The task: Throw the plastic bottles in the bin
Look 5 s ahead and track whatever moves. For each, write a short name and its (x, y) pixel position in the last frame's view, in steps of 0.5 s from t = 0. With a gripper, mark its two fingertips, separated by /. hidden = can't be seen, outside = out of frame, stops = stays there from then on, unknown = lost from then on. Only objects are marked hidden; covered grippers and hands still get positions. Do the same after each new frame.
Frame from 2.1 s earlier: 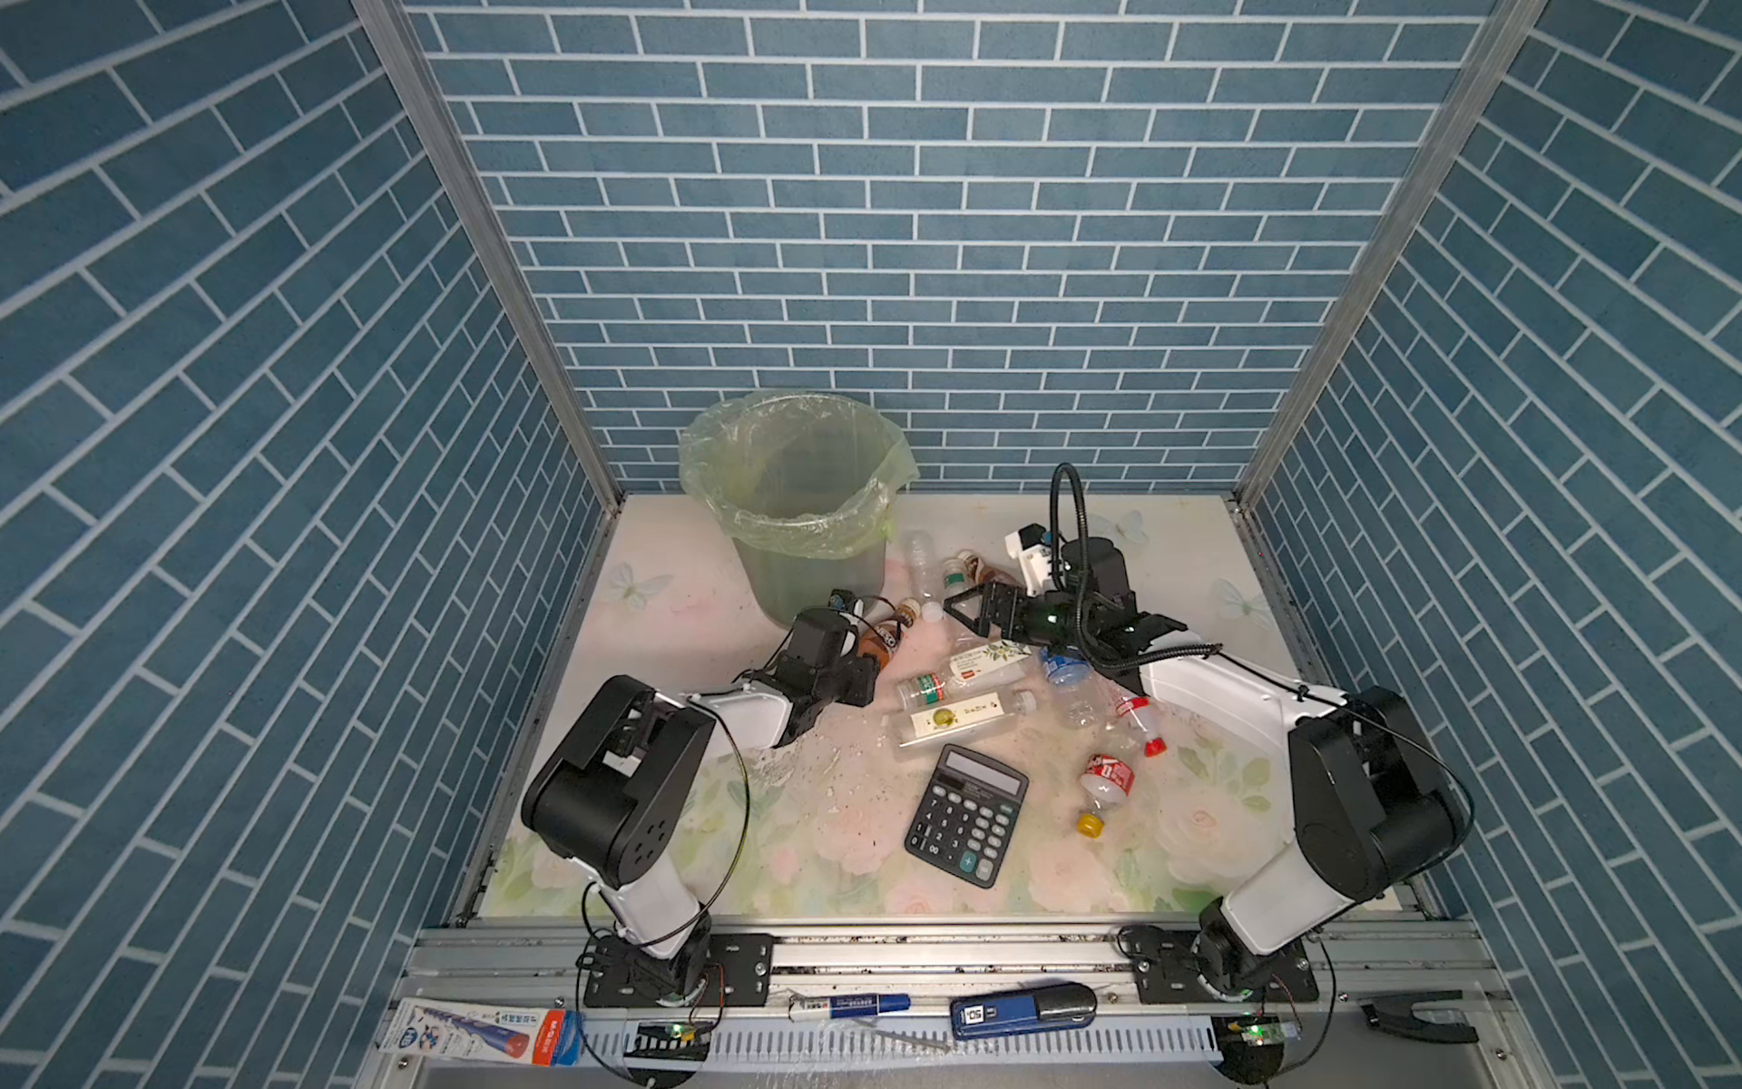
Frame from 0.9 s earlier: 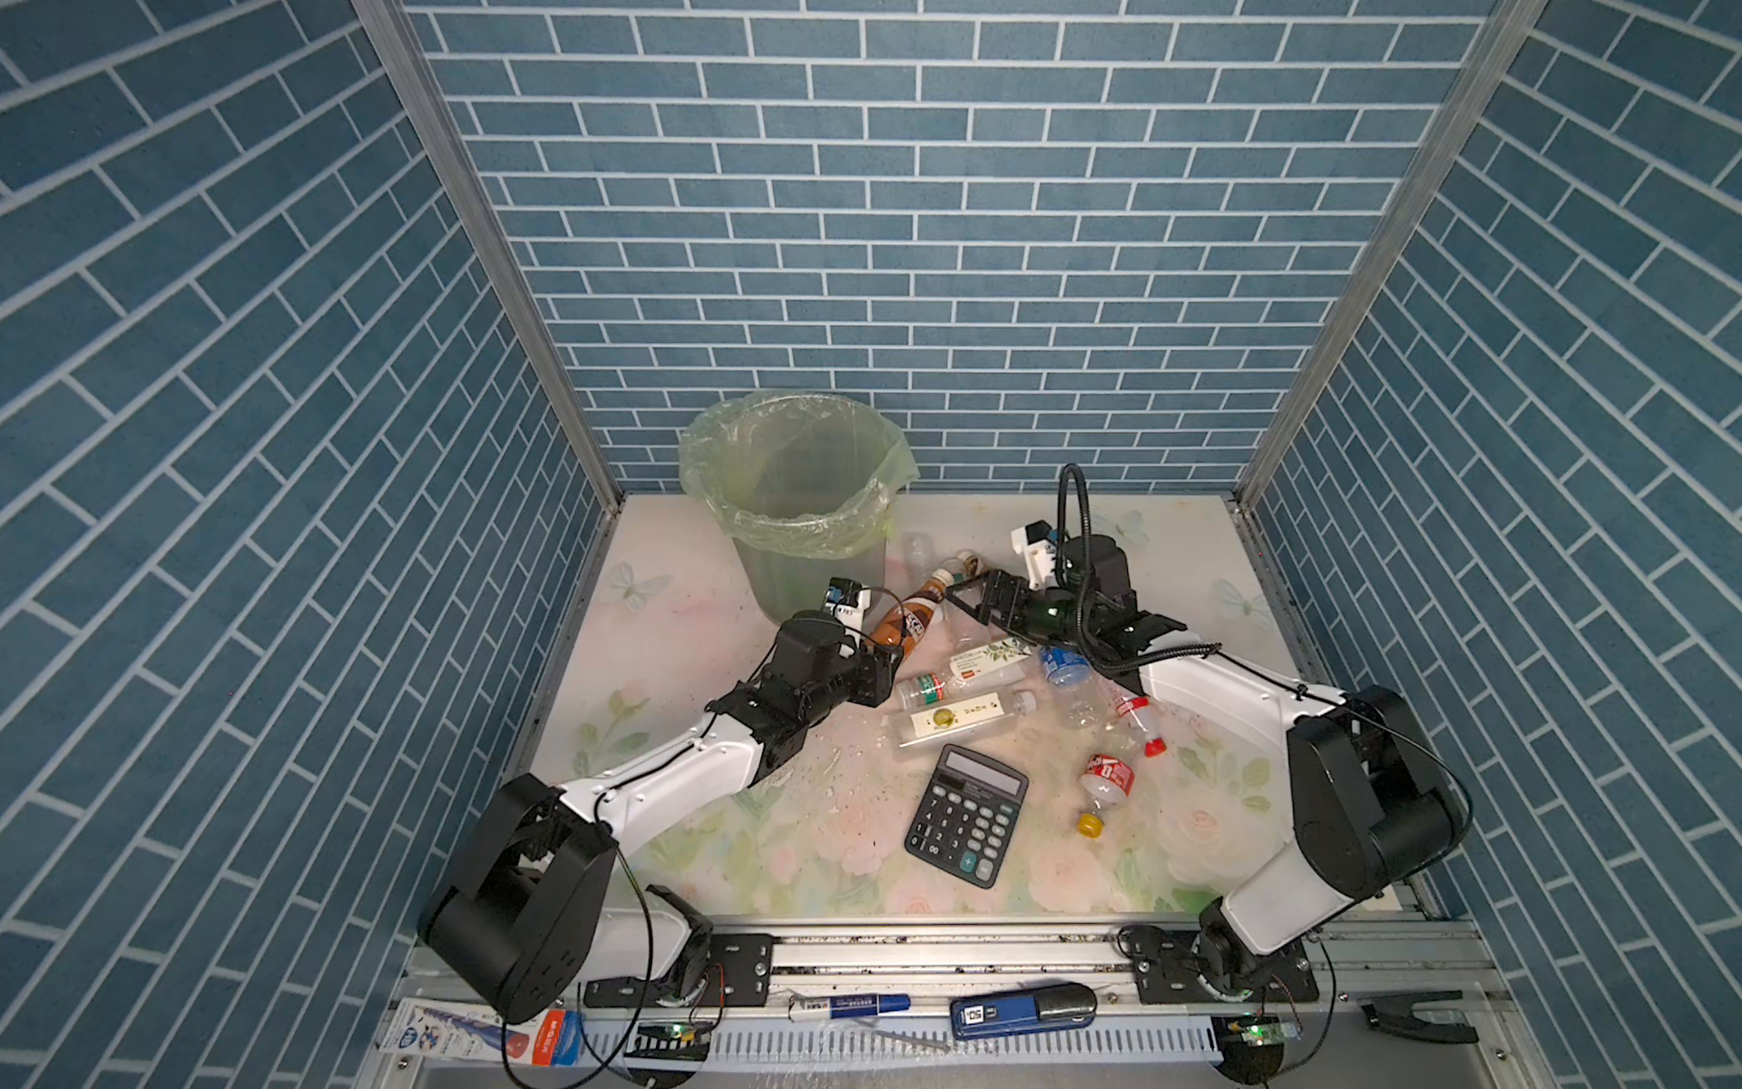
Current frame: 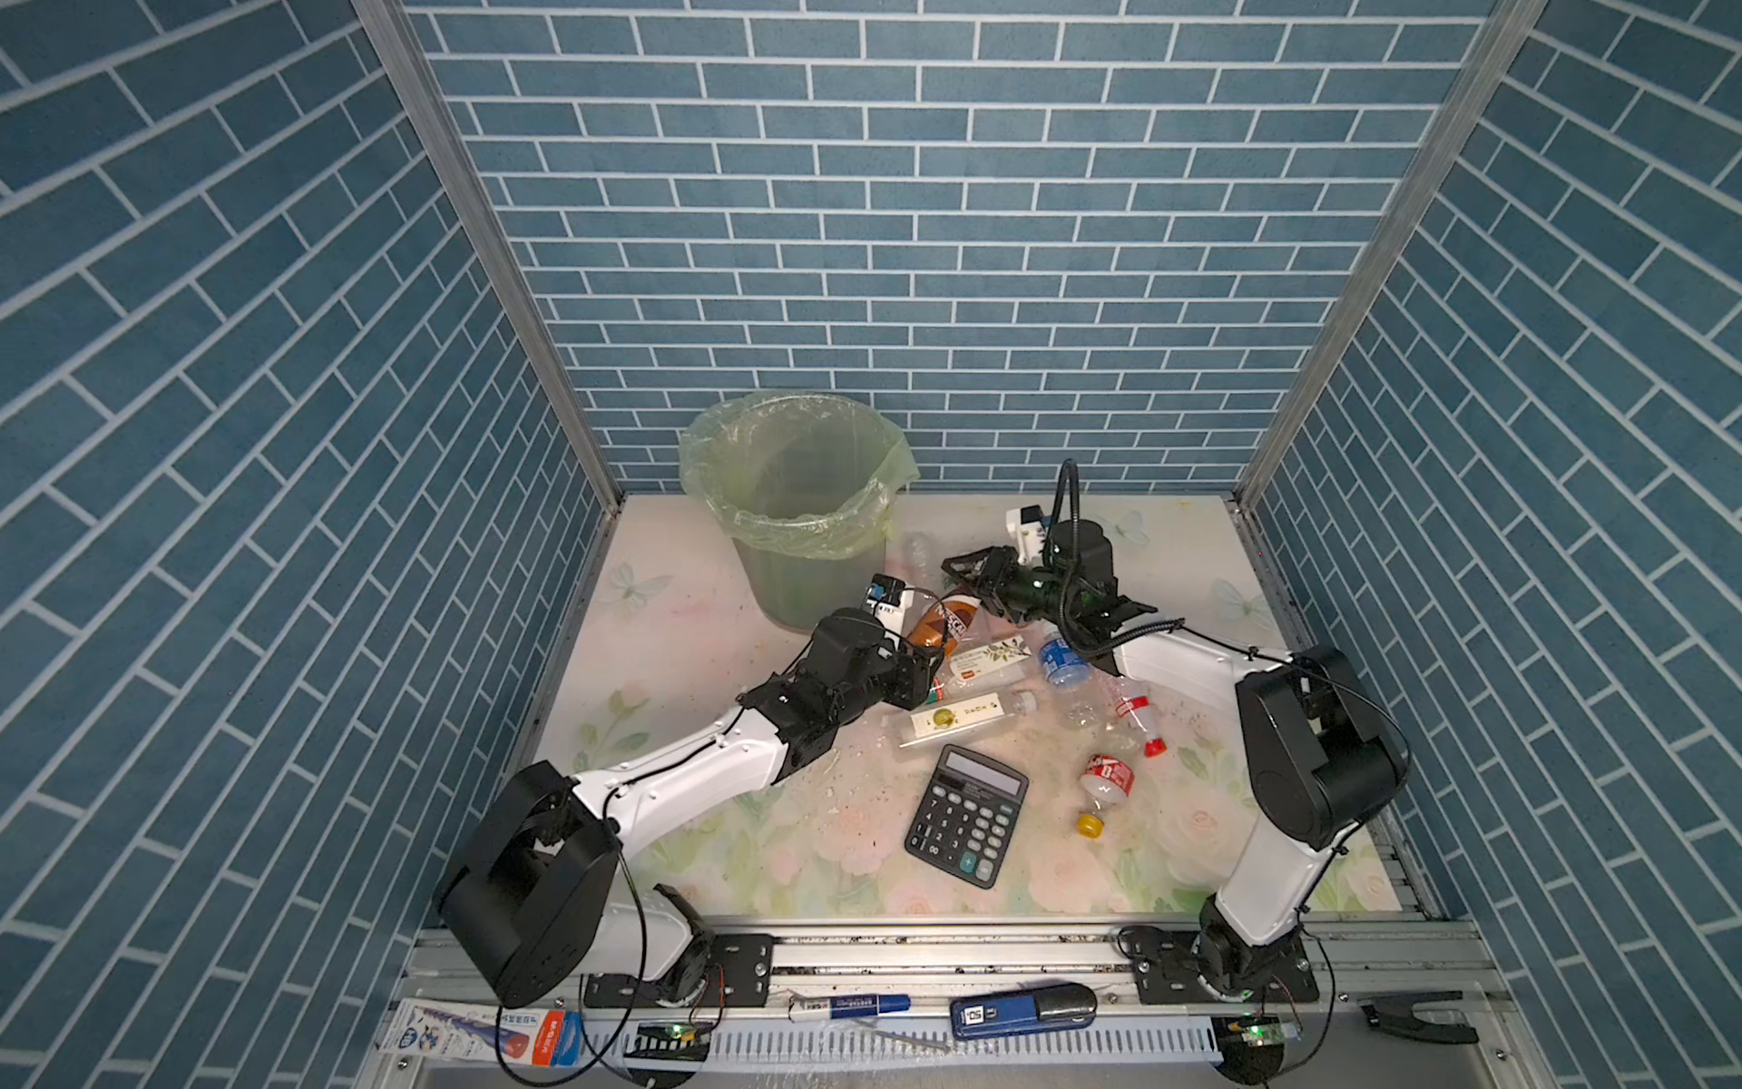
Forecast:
brown coffee bottle: (945, 618) (950, 602) (955, 586) (1017, 403) (1075, 278) hidden hidden hidden hidden (808, 580) (808, 580)
robot's left gripper: (908, 644)/(943, 654) (913, 642)/(947, 653) (897, 606)/(962, 625) (820, 514)/(896, 526) (758, 505)/(838, 508) (756, 536)/(831, 535) (765, 545)/(838, 544) (842, 576)/(912, 588) (891, 639)/(958, 658) (890, 696)/(953, 725) (894, 709)/(944, 740)
robot's right gripper: (943, 565)/(951, 576) (945, 562)/(953, 573) (954, 525)/(965, 533) (1045, 277)/(1060, 283) (1015, 215)/(1031, 222) (858, 330)/(902, 339) (924, 313)/(978, 328) (1031, 460)/(1092, 472) (1057, 604)/(1121, 610) (1046, 648)/(1106, 653) (1050, 655)/(1110, 659)

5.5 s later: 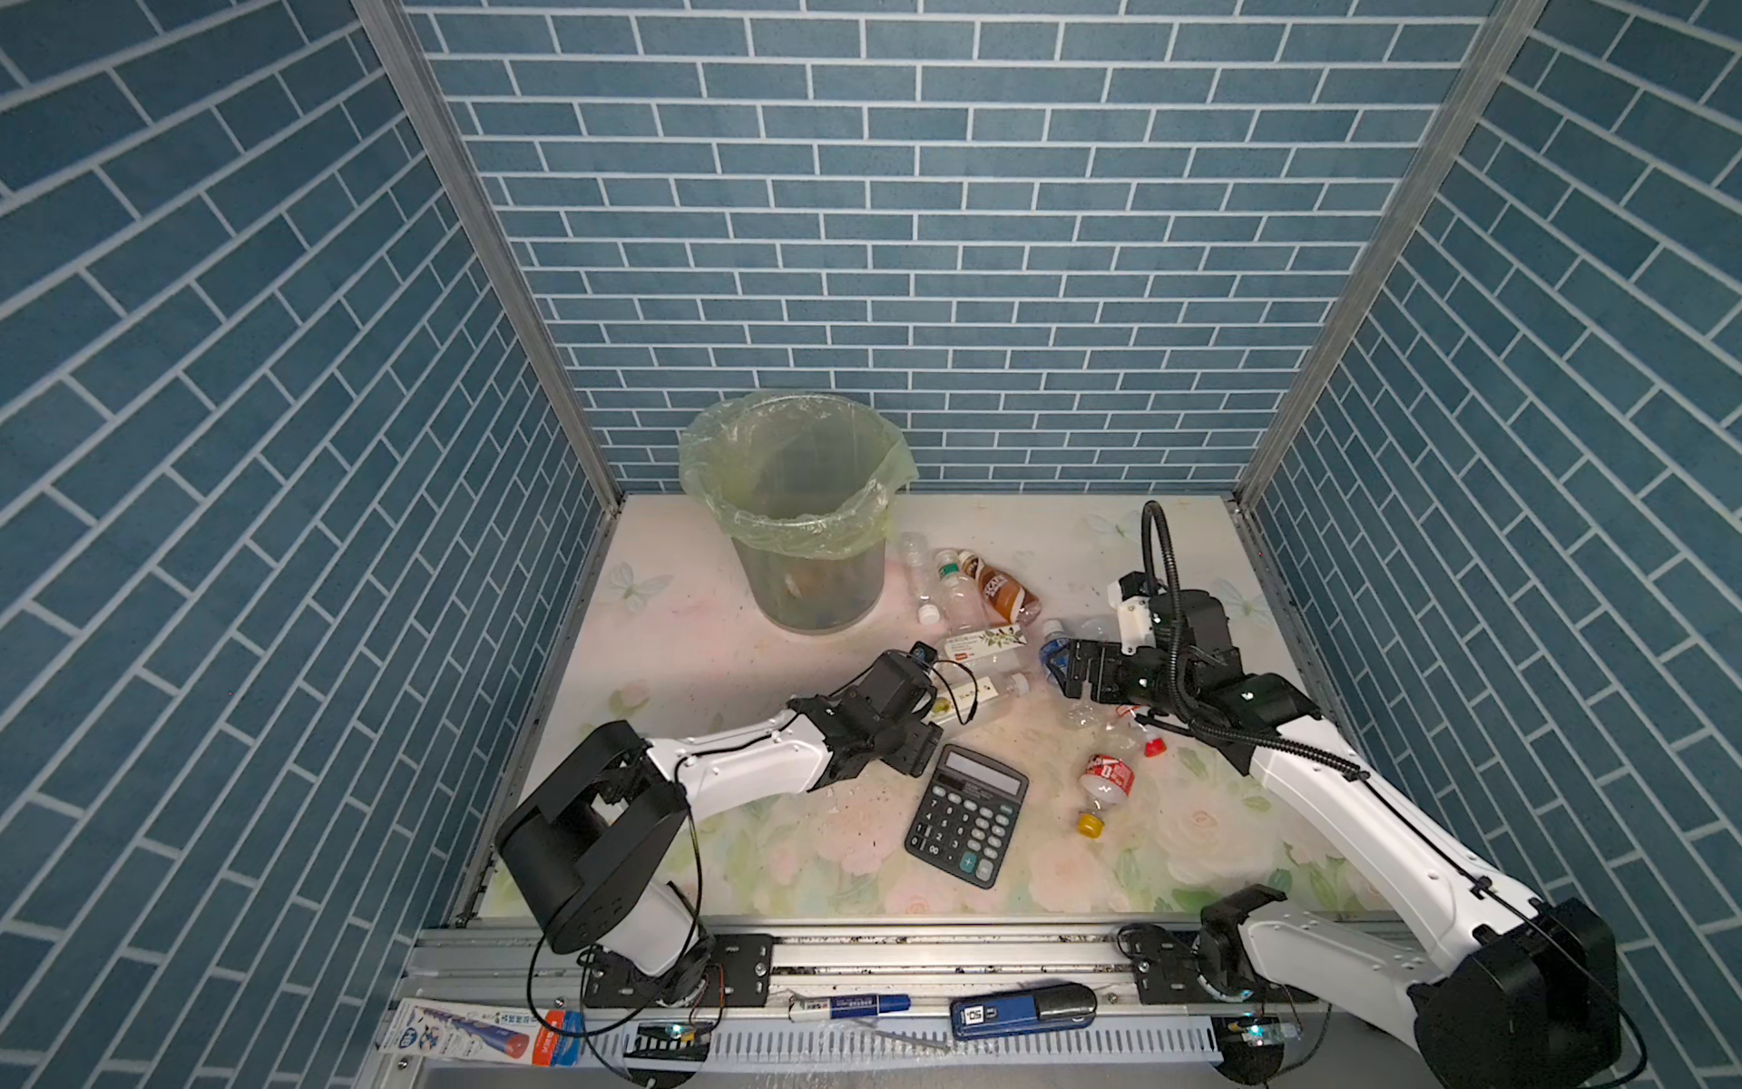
clear bottle with white and yellow label: (958, 700) (952, 698) (951, 695) (956, 687) (960, 678) (967, 666) (977, 633) (964, 494) (818, 287) (807, 472) hidden
robot's left gripper: (887, 712)/(932, 739) (877, 716)/(920, 742) (884, 718)/(926, 745) (894, 720)/(927, 744) (898, 715)/(931, 738) (907, 699)/(940, 722) (916, 674)/(950, 697) (903, 553)/(943, 571) (768, 377)/(819, 384) (753, 450)/(825, 448) (821, 441)/(894, 451)
robot's right gripper: (1050, 659)/(1110, 663) (1050, 661)/(1111, 666) (1052, 662)/(1112, 667) (1054, 662)/(1114, 667) (1056, 658)/(1116, 663) (1052, 650)/(1109, 653) (1049, 635)/(1104, 637) (1045, 532)/(1095, 535) (1026, 471)/(1073, 476) (1010, 469)/(1055, 476) (1021, 482)/(1071, 493)

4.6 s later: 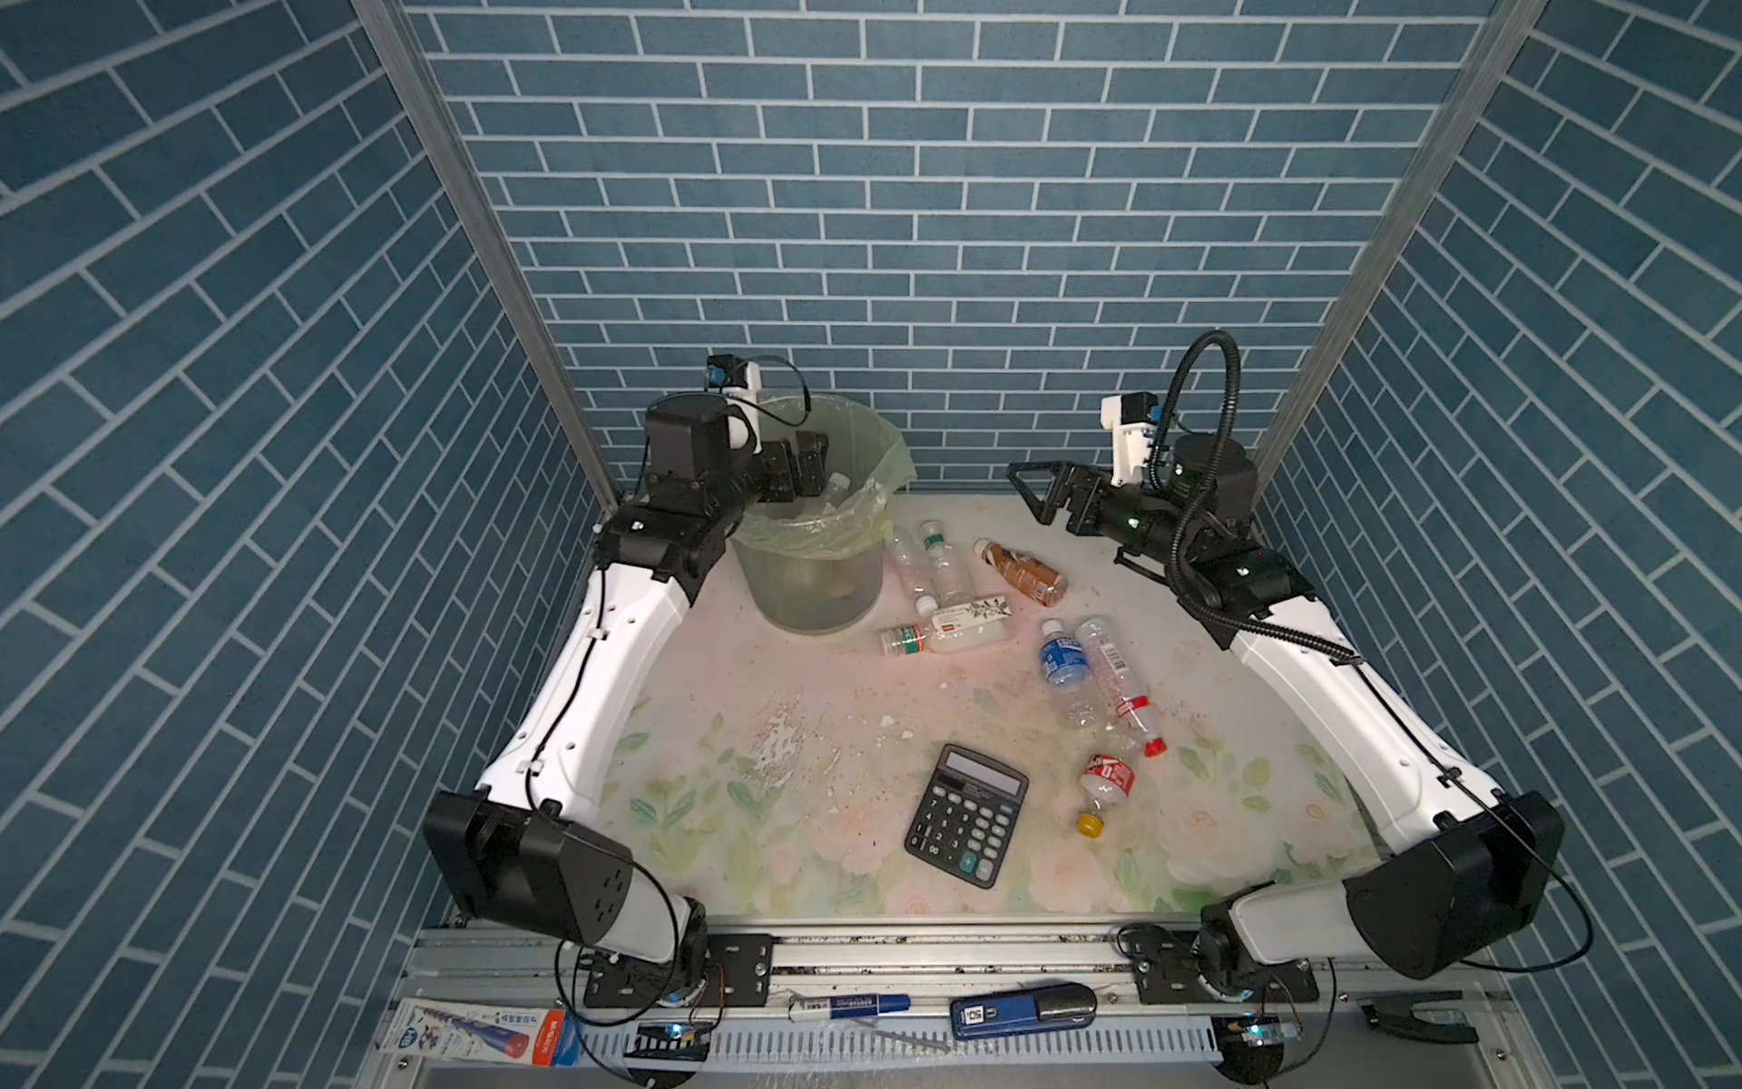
clear bottle with red cap: (1119, 681) (1119, 681) (1119, 681) (1119, 681) (1119, 681) (1114, 678) (1118, 638) (1097, 561) (1077, 504) (1065, 498) (1022, 440)
robot's left gripper: (753, 441)/(825, 440) (851, 460)/(922, 474) (968, 532)/(1034, 563) (977, 560)/(1041, 587) (985, 569)/(1047, 594) (986, 571)/(1048, 596) (992, 578)/(1052, 601) (1007, 595)/(1066, 603) (1036, 576)/(1080, 574) (1055, 571)/(1073, 572) (1002, 527)/(1023, 530)
robot's right gripper: (1010, 470)/(1055, 476) (1032, 492)/(1085, 504) (1102, 599)/(1161, 622) (1101, 648)/(1148, 667) (1095, 654)/(1139, 672) (1097, 662)/(1131, 676) (1106, 625)/(1133, 636) (1101, 519)/(1121, 534) (1072, 488)/(1088, 504) (1065, 479)/(1082, 498) (1111, 434)/(1144, 468)

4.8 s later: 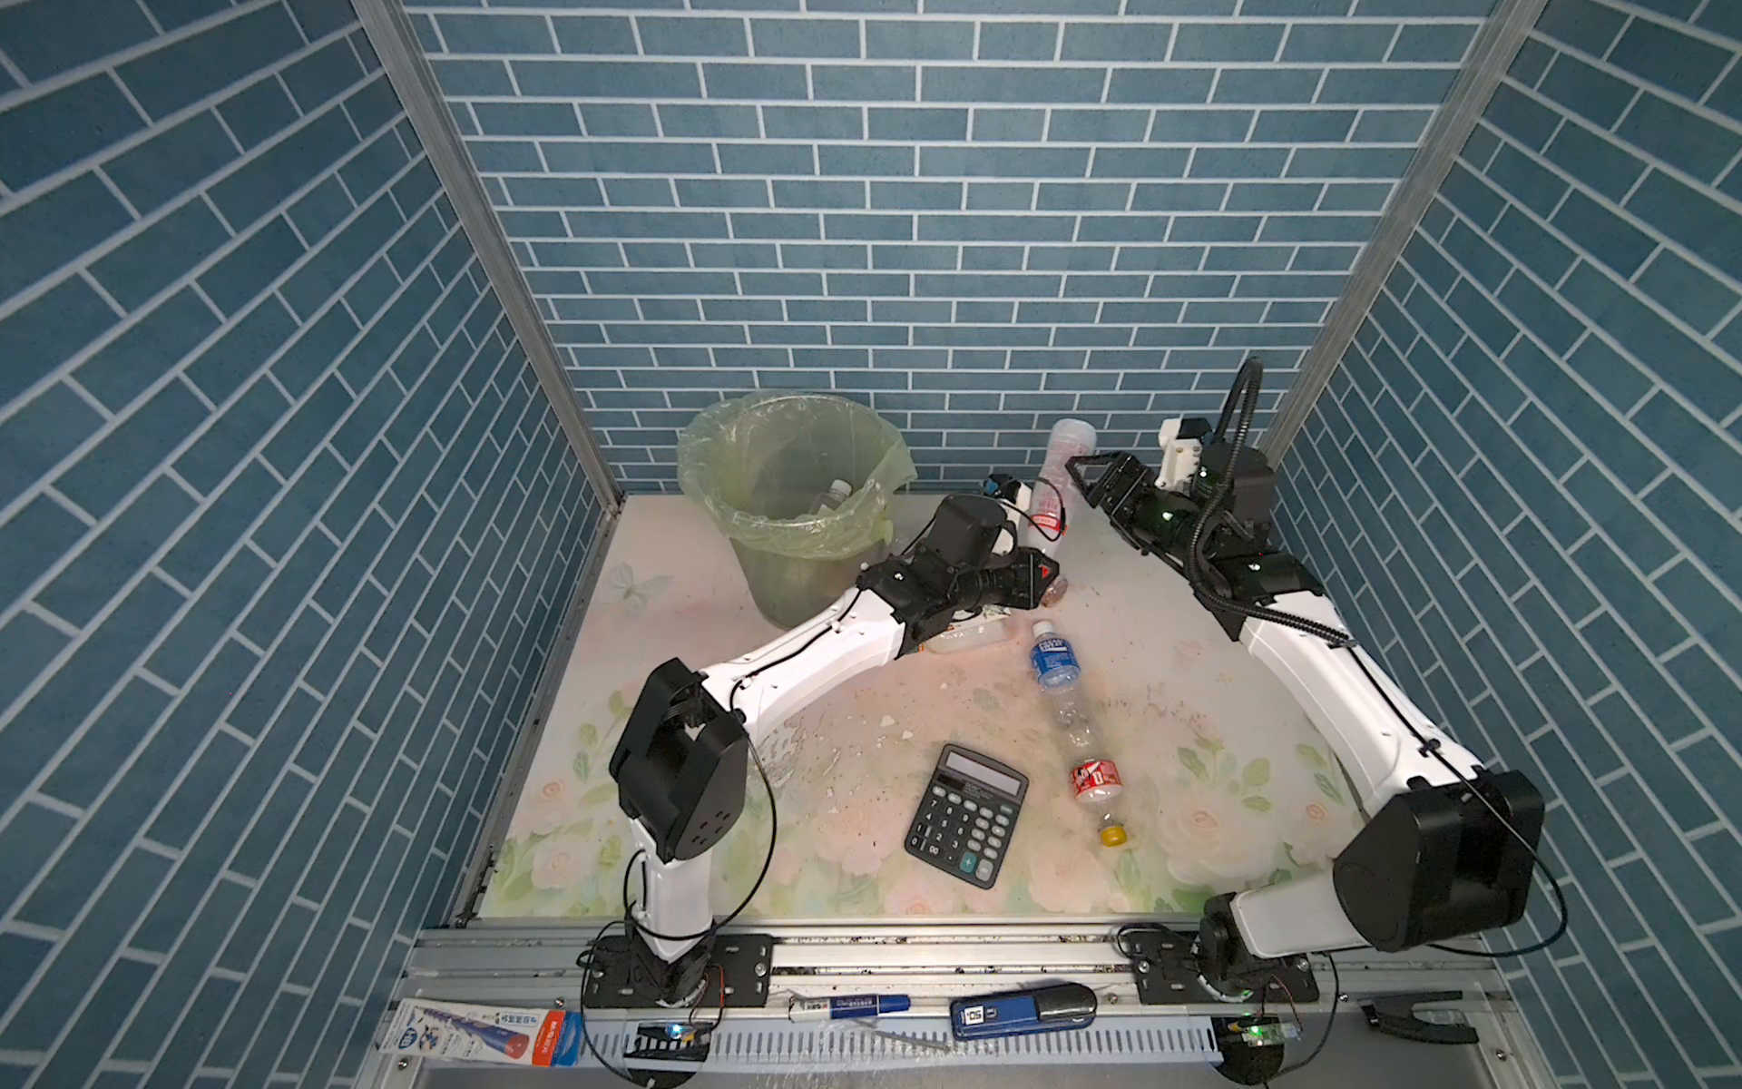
clear bottle with red cap: (1056, 495) (920, 386) (781, 327) hidden (768, 520) stops
clear bottle with blue label: (1059, 675) (1059, 675) (1059, 675) (1059, 675) (1059, 675) (1059, 675) (1060, 674) (1070, 655) (1079, 590) (1072, 573) (1064, 555)
robot's left gripper: (1038, 565)/(1057, 567) (906, 422)/(931, 426) (780, 466)/(853, 458) (870, 460)/(946, 472) (954, 547)/(1022, 565) (955, 568)/(1022, 576) (958, 575)/(1024, 581) (962, 583)/(1027, 589) (988, 556)/(1052, 555) (1021, 505)/(1071, 489) (1038, 501)/(1074, 491)
robot's right gripper: (1073, 461)/(1100, 492) (1111, 434)/(1147, 469) (1102, 440)/(1137, 475) (1081, 509)/(1123, 542) (1049, 637)/(1107, 655) (1037, 674)/(1097, 685) (1040, 687)/(1090, 694) (1048, 677)/(1086, 683) (1062, 597)/(1099, 602) (1058, 569)/(1092, 568) (1041, 573)/(1073, 570)

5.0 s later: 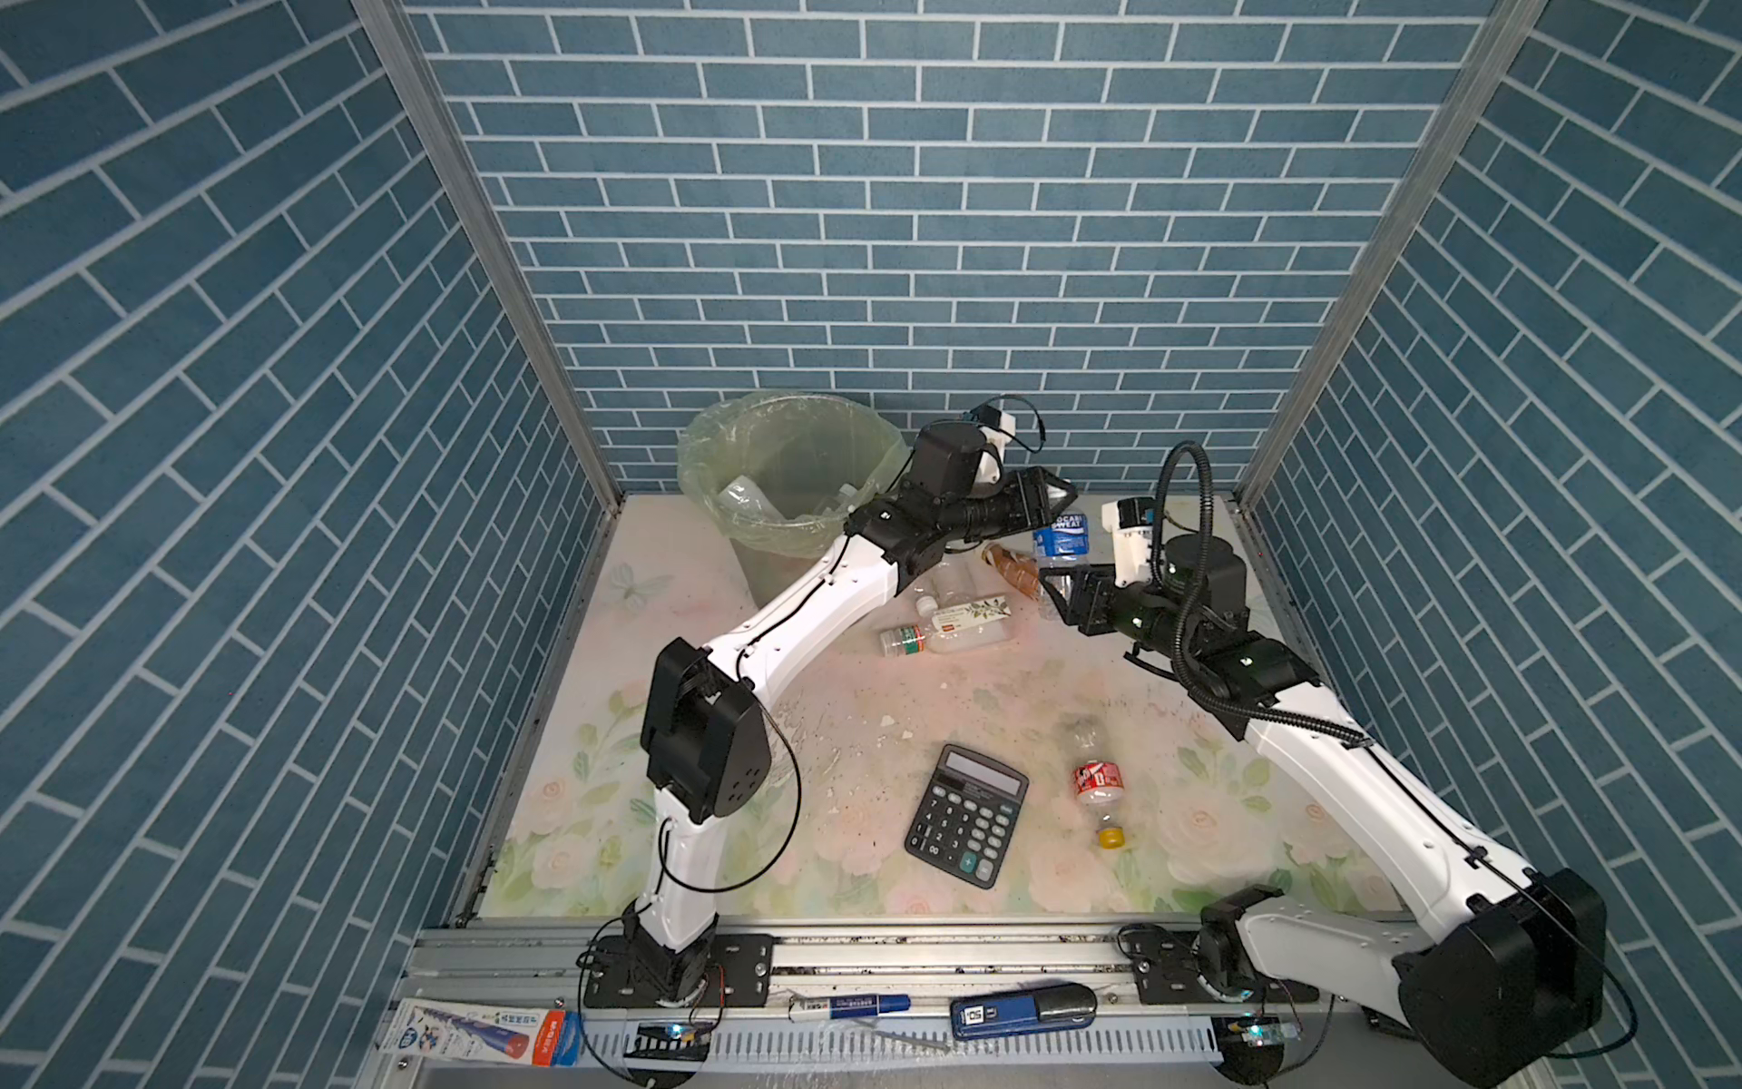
clear bottle with blue label: (1064, 555) (1045, 549) (958, 475) (785, 402) (787, 490) hidden (789, 517) stops
red-label bottle with yellow cap: (1097, 781) (1097, 781) (1097, 781) (1097, 781) (1097, 781) (1097, 781) (1097, 781) (1086, 733) (1060, 616) (1040, 523) (1032, 493)
robot's left gripper: (1038, 501)/(1074, 491) (1047, 494)/(1066, 490) (956, 384)/(979, 383) (740, 309)/(774, 301) (830, 364)/(905, 364) (933, 465)/(1002, 482) (962, 508)/(1027, 522) (955, 510)/(1021, 523) (939, 549)/(1003, 558) (982, 566)/(1035, 573) (1010, 547)/(1044, 552)
robot's right gripper: (1041, 573)/(1073, 570) (1030, 581)/(1069, 575) (1031, 573)/(1086, 560) (1020, 580)/(1074, 571) (1026, 604)/(1083, 599) (1052, 685)/(1114, 686) (1071, 755)/(1126, 758) (1065, 738)/(1103, 740) (1038, 570)/(1071, 576) (1026, 487)/(1054, 498) (1022, 460)/(1044, 473)

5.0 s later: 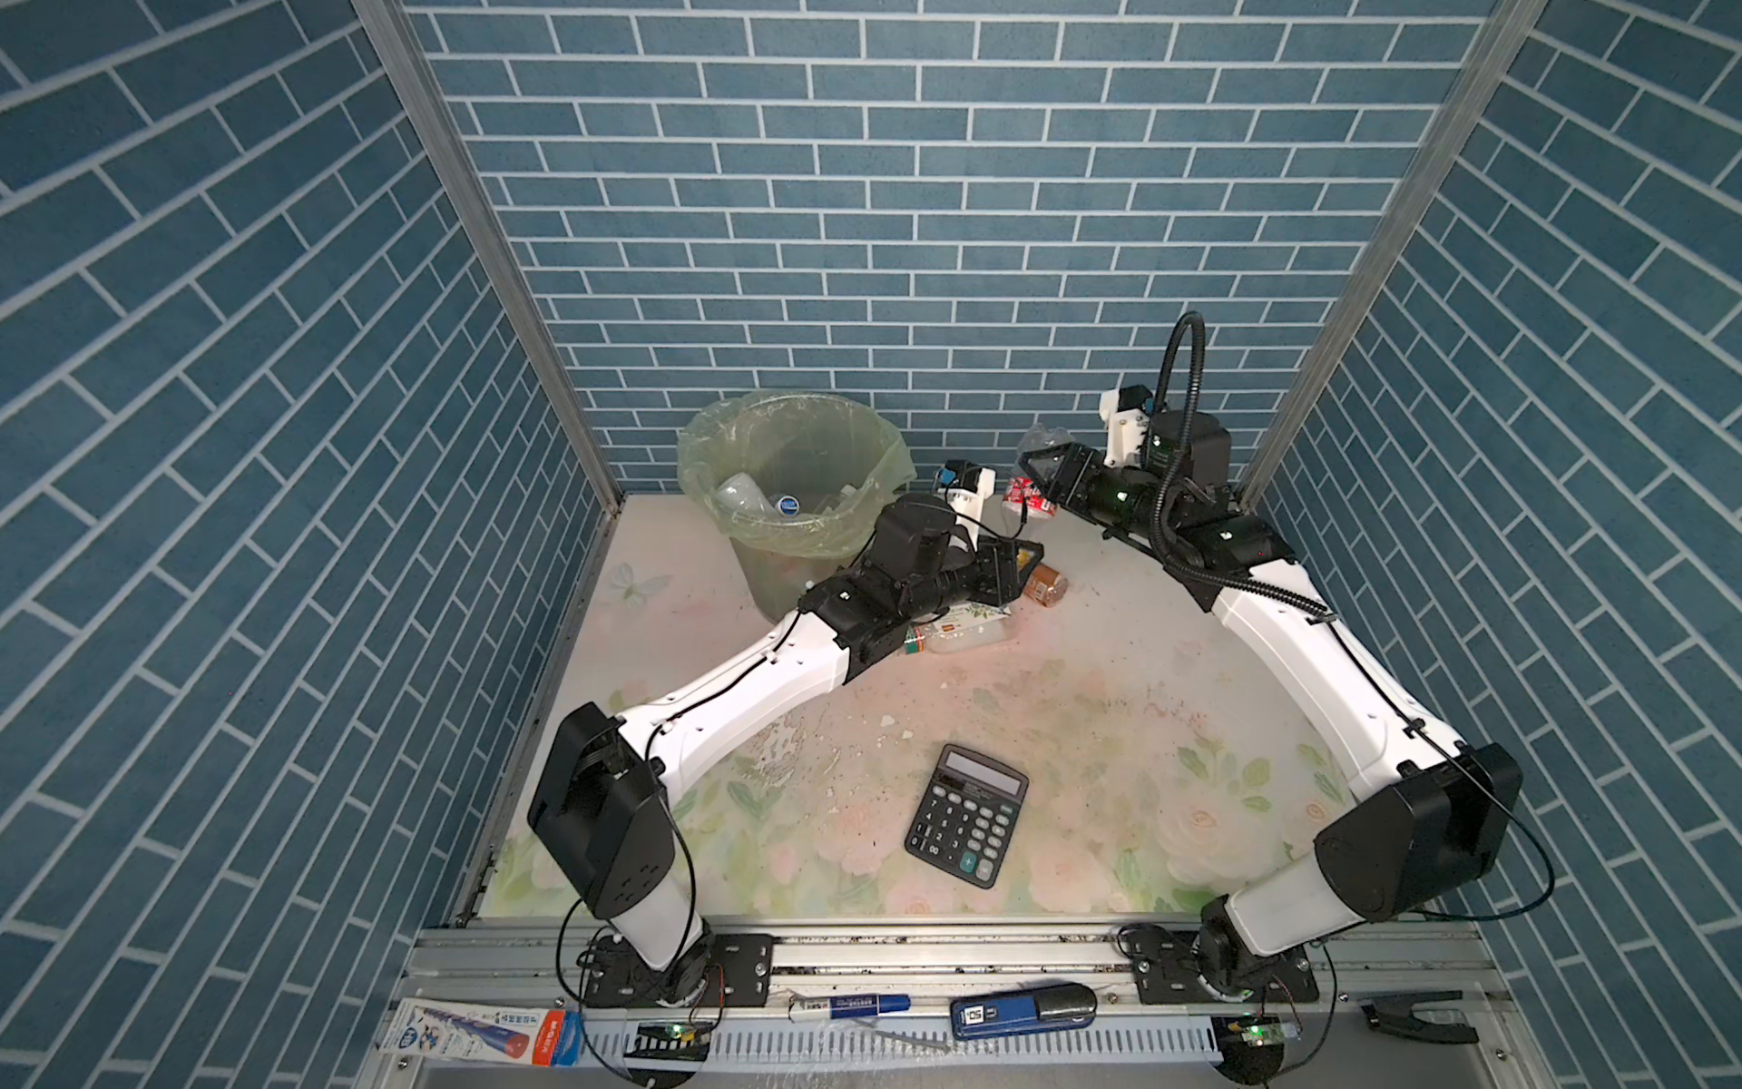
red-label bottle with yellow cap: (1032, 493) (977, 449) (922, 405) (810, 337) hidden hidden (817, 482) stops
brown coffee bottle: (1021, 572) (1021, 572) (1021, 572) (1021, 572) (1021, 572) (1021, 572) (1021, 572) (1019, 567) (1019, 564) (1033, 533) (1046, 492)
robot's left gripper: (1010, 547)/(1043, 552) (1016, 547)/(1037, 550) (969, 516)/(993, 520) (774, 362)/(805, 363) (780, 448)/(853, 440) (866, 471)/(941, 491) (948, 561)/(1015, 573) (947, 569)/(1013, 579) (954, 576)/(1020, 585) (944, 536)/(1011, 533) (969, 468)/(1034, 450)
robot's right gripper: (1021, 459)/(1043, 472) (1019, 456)/(1039, 469) (1019, 438)/(1060, 463) (1025, 435)/(1065, 457) (1014, 453)/(1055, 474) (999, 527)/(1052, 541) (1026, 553)/(1082, 552) (1020, 579)/(1062, 572) (1026, 593)/(1055, 588) (1041, 571)/(1072, 568) (1045, 530)/(1075, 528)

